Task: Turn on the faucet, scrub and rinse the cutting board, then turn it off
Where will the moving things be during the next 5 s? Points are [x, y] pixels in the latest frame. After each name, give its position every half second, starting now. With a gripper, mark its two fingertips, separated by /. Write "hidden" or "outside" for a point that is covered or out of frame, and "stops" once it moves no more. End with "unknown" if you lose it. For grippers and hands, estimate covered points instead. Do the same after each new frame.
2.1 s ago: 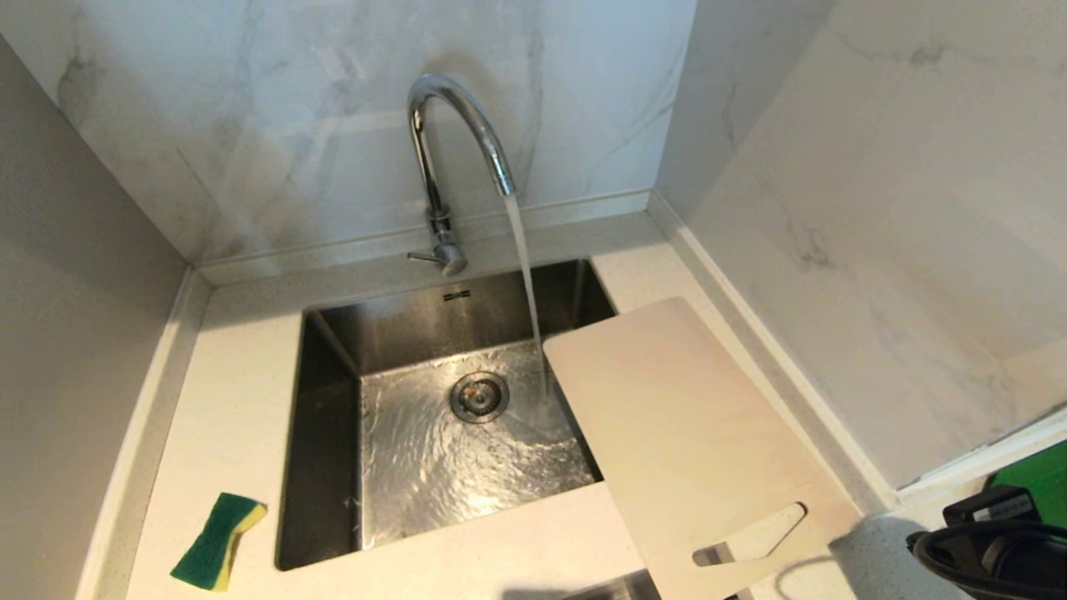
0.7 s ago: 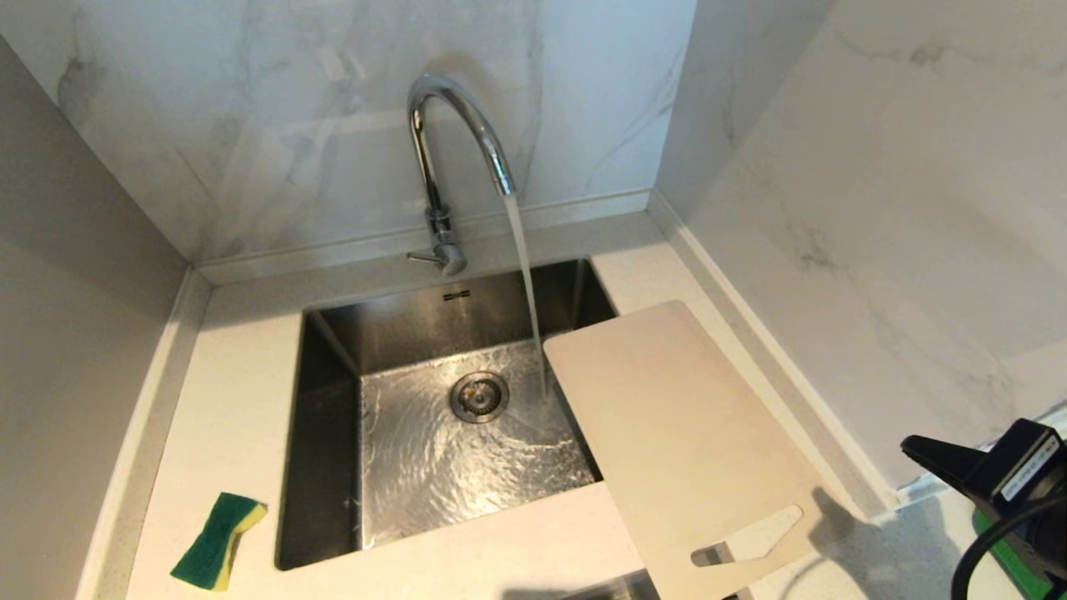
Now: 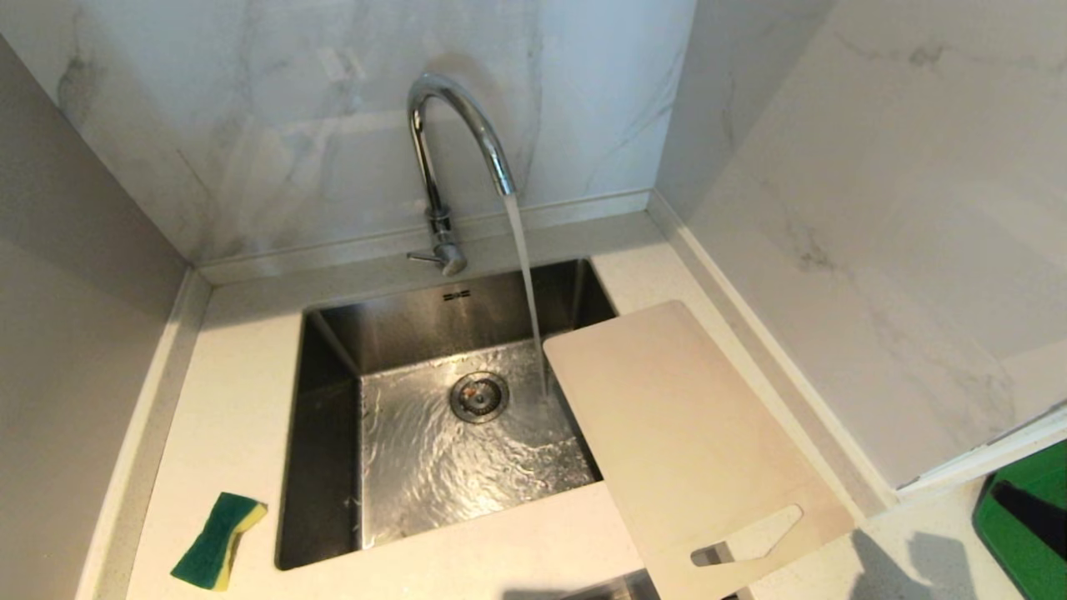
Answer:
robot's right gripper: [1004, 497]/[1005, 498] [1023, 536]/[1025, 536] [999, 506]/[1001, 506] [990, 503]/[992, 503] [979, 496]/[981, 496] [972, 484]/[973, 484] [997, 501]/[998, 502] outside outside outside outside

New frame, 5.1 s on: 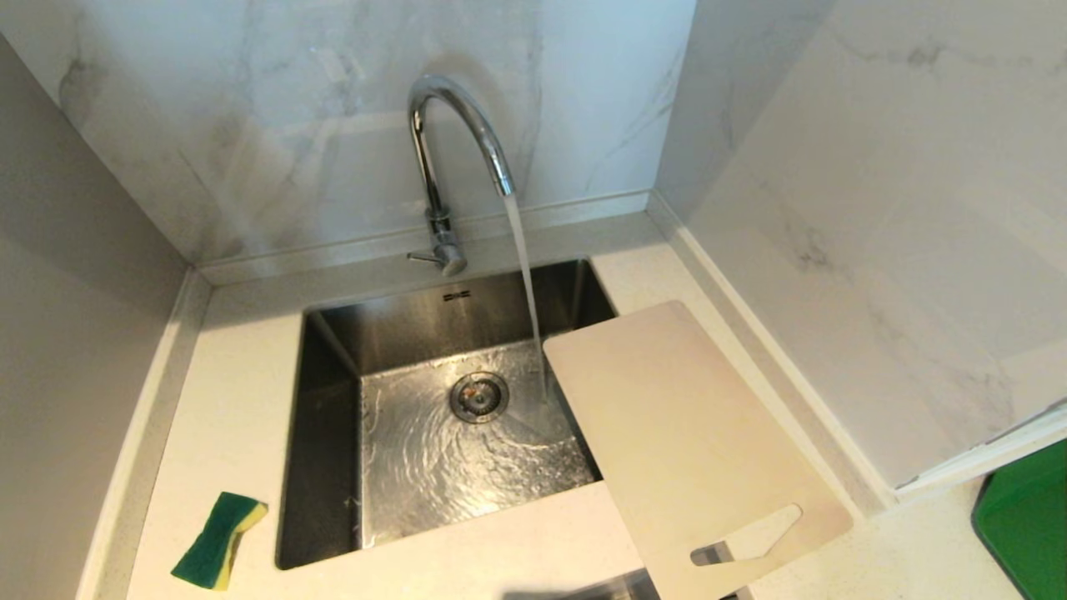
robot's left gripper: outside outside outside outside outside outside outside outside outside outside [142, 183]/[143, 184]

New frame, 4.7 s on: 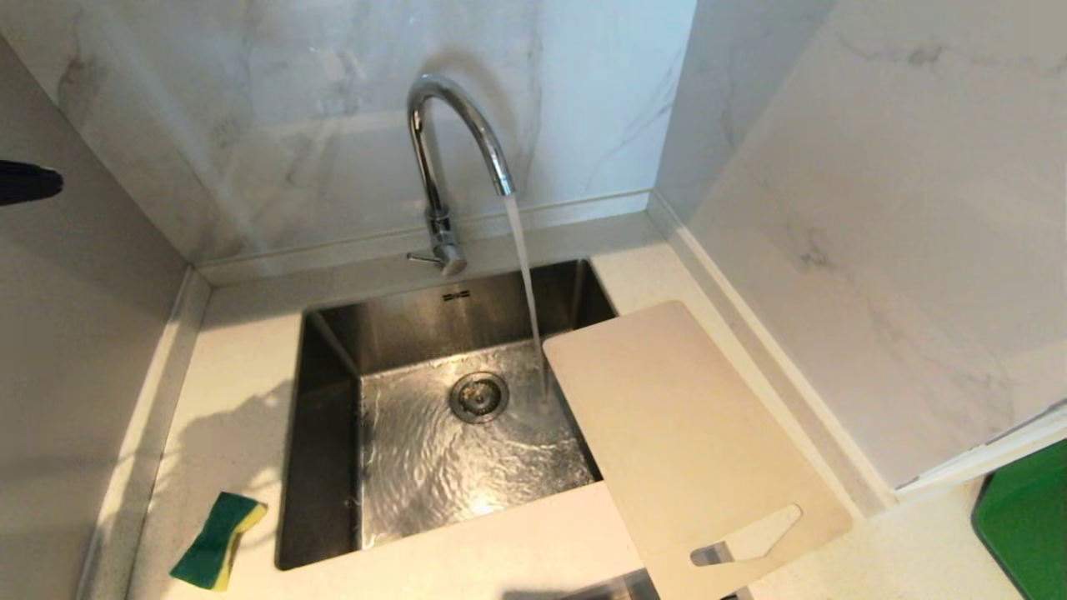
robot's left gripper: [50, 191]/[51, 192] [221, 185]/[222, 186] [328, 217]/[330, 218] [404, 255]/[405, 255] [434, 273]/[435, 274] [446, 263]/[448, 264] [455, 253]/[457, 253] [459, 249]/[460, 248] [456, 247]/[457, 247] [450, 242]/[451, 242] [442, 247]/[443, 247]

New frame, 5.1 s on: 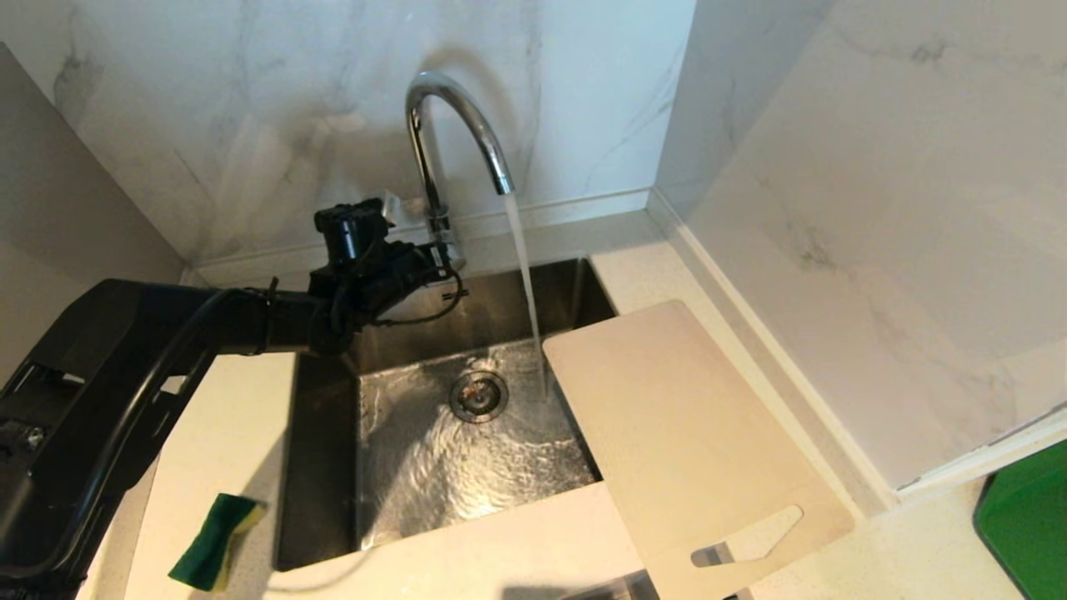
robot's left gripper: [441, 248]/[442, 248] [432, 243]/[433, 242] [420, 240]/[421, 240] [417, 241]/[417, 241] [412, 225]/[414, 224] [372, 185]/[373, 185] [307, 143]/[308, 143] [168, 141]/[170, 141] outside/[2, 288] outside outside

